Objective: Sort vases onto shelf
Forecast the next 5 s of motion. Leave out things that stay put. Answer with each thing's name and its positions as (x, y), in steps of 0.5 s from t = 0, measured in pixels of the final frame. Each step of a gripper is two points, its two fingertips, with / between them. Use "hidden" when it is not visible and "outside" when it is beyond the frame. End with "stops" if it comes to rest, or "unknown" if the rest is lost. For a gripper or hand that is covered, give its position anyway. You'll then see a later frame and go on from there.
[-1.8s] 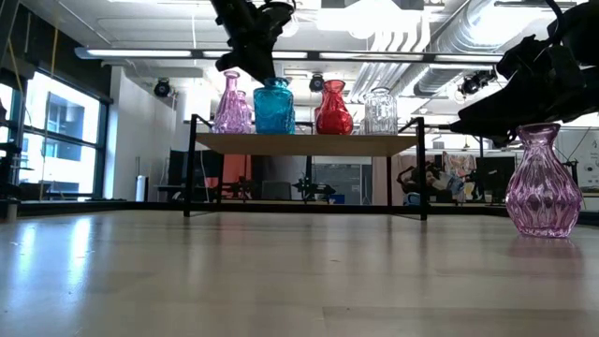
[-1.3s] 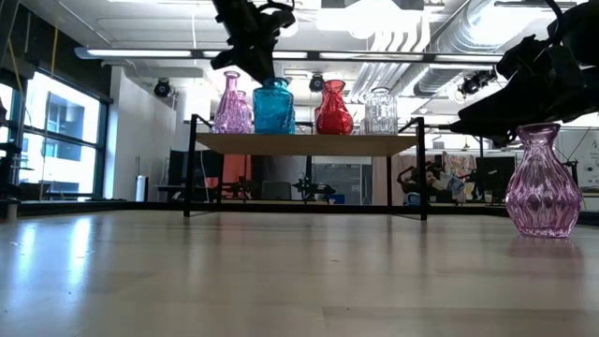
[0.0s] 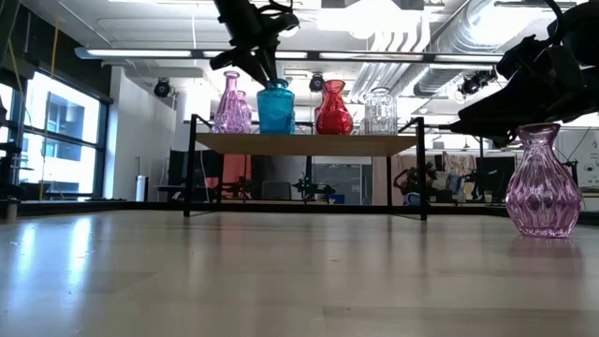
robot's left gripper: (269, 88)/(274, 86) (269, 88)/(274, 86) (270, 84)/(275, 81) (252, 52)/(257, 49) (218, 6)/(221, 2) outside (144, 10)/(143, 2) (140, 33)/(137, 26) (149, 20)/(145, 12) (153, 20)/(151, 11) (156, 23)/(154, 14)

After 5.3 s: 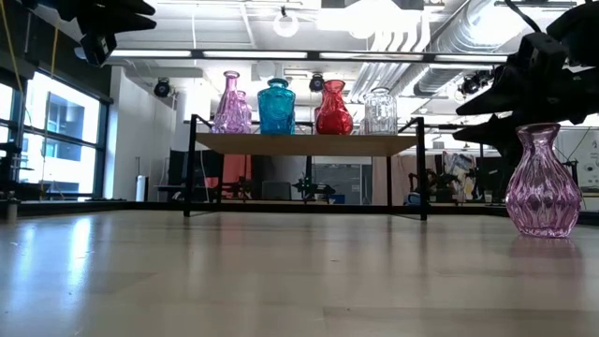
pink ribbed glass vase: (543, 183) (543, 183) (543, 183) (543, 183) (543, 183) (543, 183) (542, 183) (532, 180) (466, 144) (381, 89) (299, 46)
robot's left gripper: (157, 26)/(156, 17) (158, 27)/(157, 19) (158, 27)/(157, 19) (158, 27)/(157, 19) (159, 28)/(158, 20) (153, 27)/(148, 6) (156, 35)/(149, 6) (155, 37)/(149, 8) (156, 36)/(148, 10) (157, 23)/outside (170, 23)/outside
robot's right gripper: (457, 114)/(454, 135) (459, 119)/(459, 148) (463, 36)/(453, 73) (505, 70)/(517, 98) (515, 97)/(544, 120) (524, 104)/(560, 125) (533, 144)/(571, 156) (535, 149)/(536, 149) (476, 109)/(477, 110) (405, 59)/(406, 59) (335, 18)/(335, 18)

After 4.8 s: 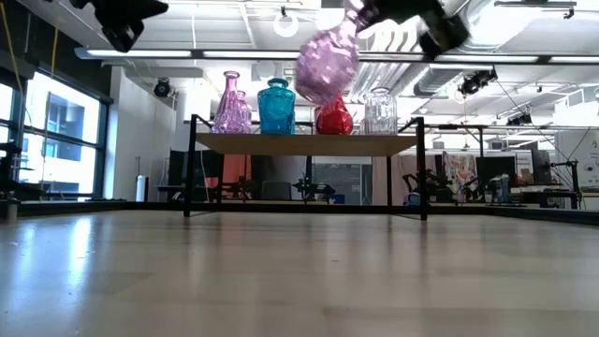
pink ribbed glass vase: (330, 56) (251, 31) (197, 48) (191, 46) (185, 43) (179, 41) (175, 38) (171, 36) (184, 36) (203, 59) (210, 72)
robot's left gripper: (166, 8)/outside (183, 24)/outside (196, 24)/outside (212, 31)/outside (231, 40)/(223, 11) (233, 37)/(227, 16) (233, 35)/(227, 16) (224, 22)/(217, 2) (222, 11)/outside (228, 44)/(231, 36) (226, 63)/(231, 58)
robot's right gripper: (362, 30)/(362, 30) (286, 1)/(286, 1) (233, 14)/(233, 14) (225, 14)/(225, 14) (218, 9)/(218, 9) (216, 8)/(216, 8) (215, 4)/(218, 10) outside/(218, 5) outside outside outside

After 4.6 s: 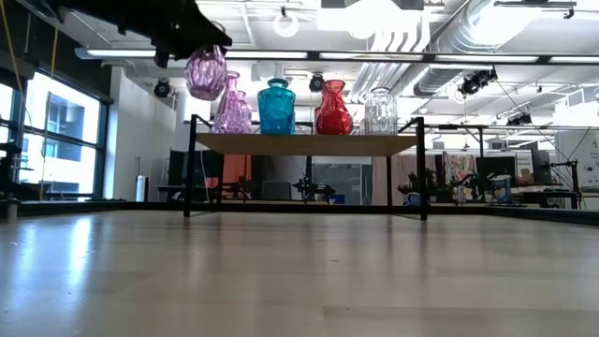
pink ribbed glass vase: (207, 65) (211, 74) (216, 83) (220, 92) (223, 98) (226, 104) stops
robot's left gripper: (228, 50)/(232, 44) (225, 67)/(231, 62) (231, 77)/(237, 73) (230, 76)/(236, 72) (235, 84)/(241, 80) (240, 91)/(246, 88) (237, 93)/(243, 90) stops
robot's right gripper: outside outside outside outside (494, 17)/(484, 34) (492, 26)/(482, 42) (488, 39)/(478, 55) (464, 93)/(460, 107) (466, 109)/(464, 122) stops

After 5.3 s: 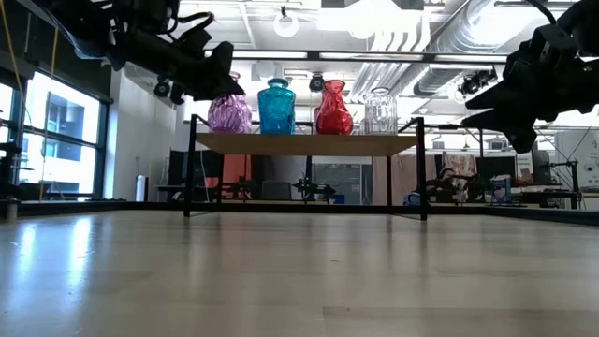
robot's left gripper: (237, 94)/(243, 91) (238, 95)/(244, 92) (237, 96)/(243, 92) (236, 96)/(243, 93) (235, 98)/(244, 93) (234, 94)/(245, 87) (233, 93)/(246, 84) (231, 87)/(245, 77) (224, 54)/(235, 41) (190, 50)/(195, 34) (180, 79)/(181, 60)

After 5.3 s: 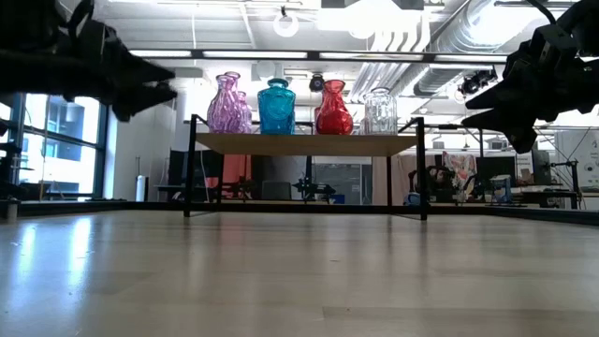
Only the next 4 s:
robot's left gripper: (178, 95)/(176, 78) (173, 127)/(172, 116) stops

